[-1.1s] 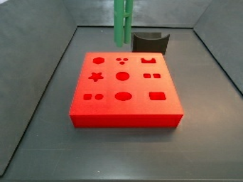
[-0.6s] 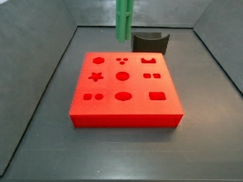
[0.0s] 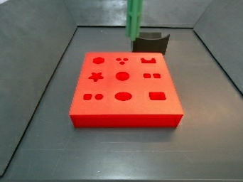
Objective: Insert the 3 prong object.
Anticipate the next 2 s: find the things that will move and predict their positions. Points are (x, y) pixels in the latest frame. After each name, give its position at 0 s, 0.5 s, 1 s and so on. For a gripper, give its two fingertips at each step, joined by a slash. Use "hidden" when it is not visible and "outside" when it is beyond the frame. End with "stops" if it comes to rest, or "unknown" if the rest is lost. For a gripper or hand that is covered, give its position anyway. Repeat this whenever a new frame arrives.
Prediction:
green three-prong object: (134, 14) (130, 21) (127, 27) (127, 33) (127, 39)
robot gripper: outside outside (119, 13)/(139, 12) (119, 23)/(139, 22) (119, 33)/(138, 32)

